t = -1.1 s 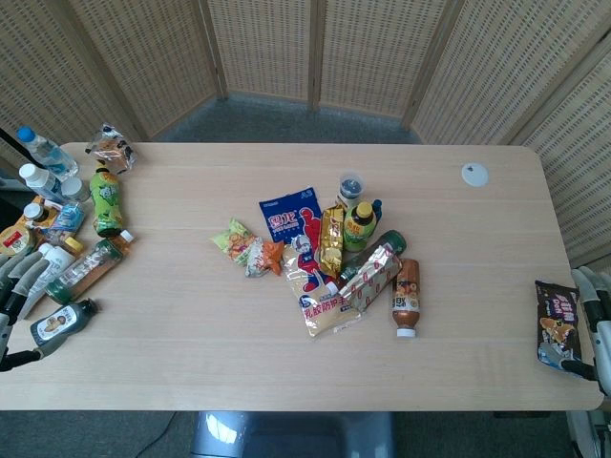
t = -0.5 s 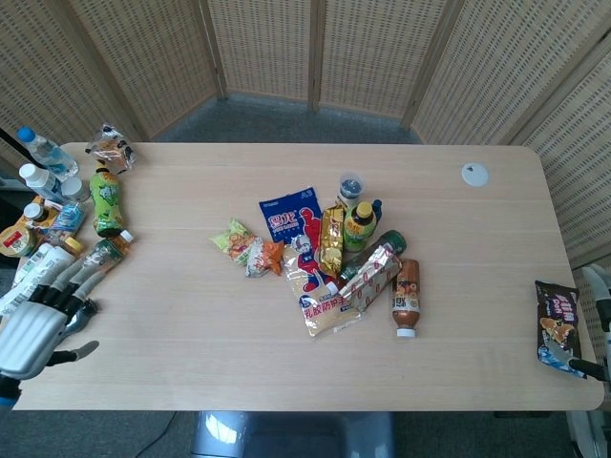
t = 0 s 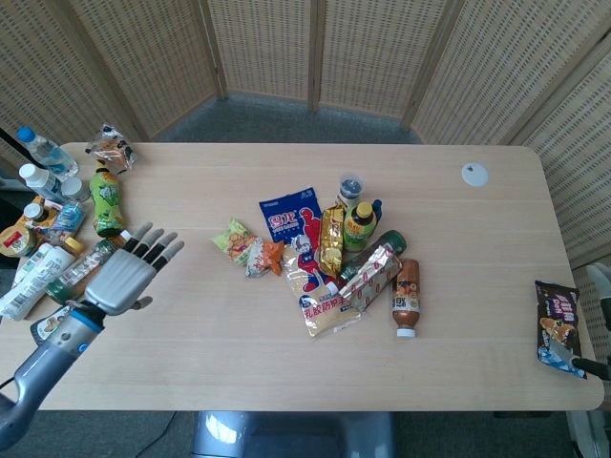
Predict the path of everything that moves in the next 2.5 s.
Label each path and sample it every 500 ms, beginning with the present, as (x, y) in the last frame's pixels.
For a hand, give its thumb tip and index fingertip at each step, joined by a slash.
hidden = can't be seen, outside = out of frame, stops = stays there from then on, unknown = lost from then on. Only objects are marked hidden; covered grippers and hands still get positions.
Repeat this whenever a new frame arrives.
orange and white snack packet: (264, 258) (264, 258) (264, 258) (264, 258) (266, 262) (274, 276)
left robot hand: (152, 300)/(183, 243) (219, 282)/(250, 236) (267, 270)/(282, 239) (273, 265)/(288, 239) (279, 257)/(281, 248) (291, 254)/(283, 258)
right robot hand: (551, 339)/(587, 265) (554, 338)/(592, 265) (565, 335)/(609, 266) (575, 333)/(609, 267) (572, 334)/(609, 267) (569, 336)/(609, 269)

